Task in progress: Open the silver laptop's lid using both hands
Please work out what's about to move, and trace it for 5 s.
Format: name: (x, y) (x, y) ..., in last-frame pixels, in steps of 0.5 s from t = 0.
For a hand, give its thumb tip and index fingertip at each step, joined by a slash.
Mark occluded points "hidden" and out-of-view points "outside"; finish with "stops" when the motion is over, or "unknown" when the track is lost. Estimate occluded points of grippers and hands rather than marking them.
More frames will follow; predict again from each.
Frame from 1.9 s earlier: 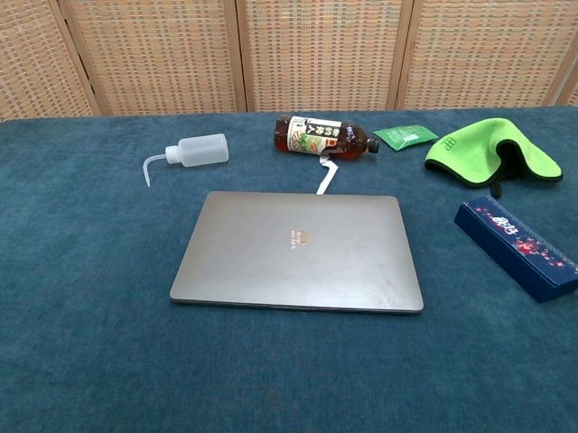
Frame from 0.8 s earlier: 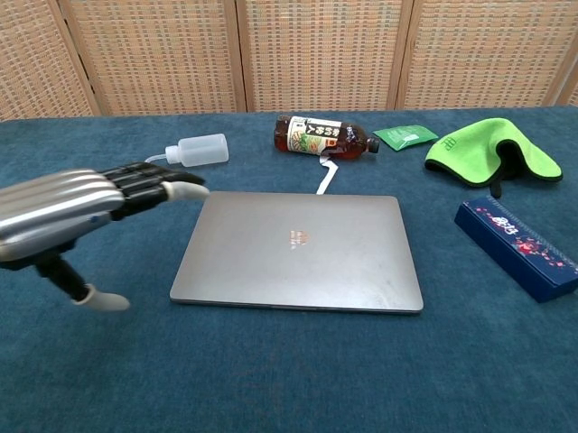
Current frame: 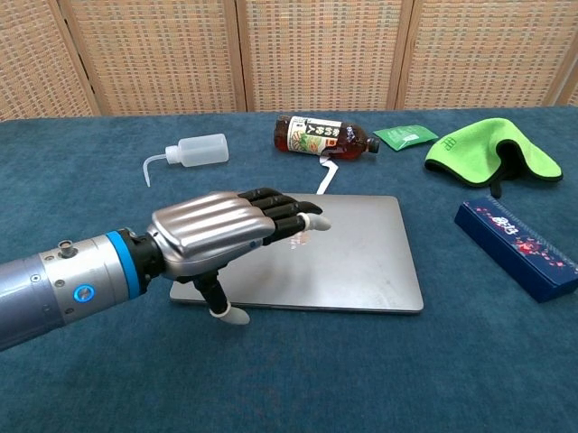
silver laptop: (299, 251) (299, 251) (299, 251) (302, 243) (303, 233) (303, 219) (303, 218) stops
left robot hand: (247, 319)/(330, 226) (271, 321)/(345, 232) (283, 316)/(353, 226) (292, 295)/(351, 221) (288, 266)/(343, 198) (289, 203)/(331, 133) (292, 190)/(330, 121) (291, 186)/(328, 115) (290, 177)/(327, 107) (289, 175)/(324, 104) (287, 172)/(321, 103)
right robot hand: outside outside outside outside outside outside (536, 264)/(493, 259) (494, 253)/(455, 258) (449, 252)/(412, 265) (442, 253)/(401, 270) (438, 255)/(390, 253)

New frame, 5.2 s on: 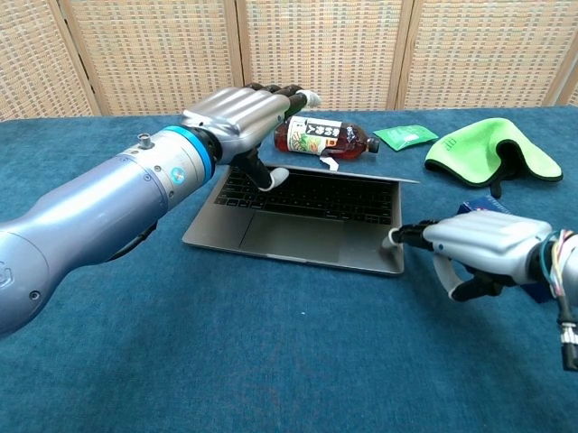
silver laptop: (299, 216) (300, 208) (303, 190) (305, 173) (307, 167) (308, 163) (309, 161) stops
left robot hand: (286, 171)/(320, 102) (281, 154)/(313, 84) (275, 122)/(301, 55) (256, 80)/(279, 12) (239, 62)/(262, 0) (236, 60)/(256, 0) (238, 60)/(259, 5) (244, 58)/(265, 5) (246, 57)/(265, 6) (246, 52)/(263, 0) (241, 49)/(257, 0)
right robot hand: (437, 256)/(386, 246) (433, 257)/(389, 262) (433, 261)/(388, 266) (431, 262)/(390, 273) (421, 258)/(382, 272) (418, 254)/(380, 272) (417, 253)/(379, 271) (421, 250)/(383, 268) (427, 253)/(388, 273) (428, 257)/(388, 275) (425, 250)/(384, 267)

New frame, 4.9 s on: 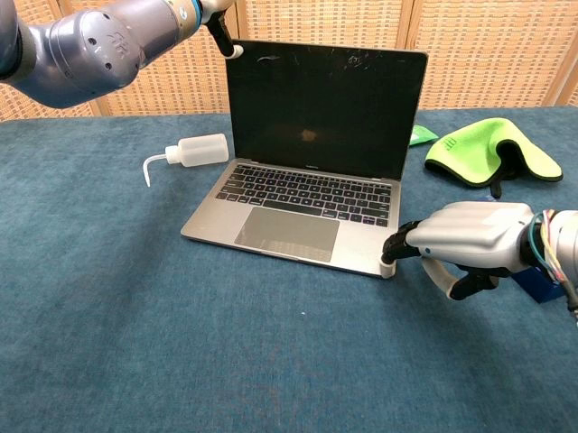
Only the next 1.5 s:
left robot hand: (241, 49)/(258, 0) (209, 31)/(225, 0) (163, 1)/(180, 0) outside
right robot hand: (425, 259)/(386, 276) (455, 190)/(406, 204) (500, 125)/(443, 137) outside

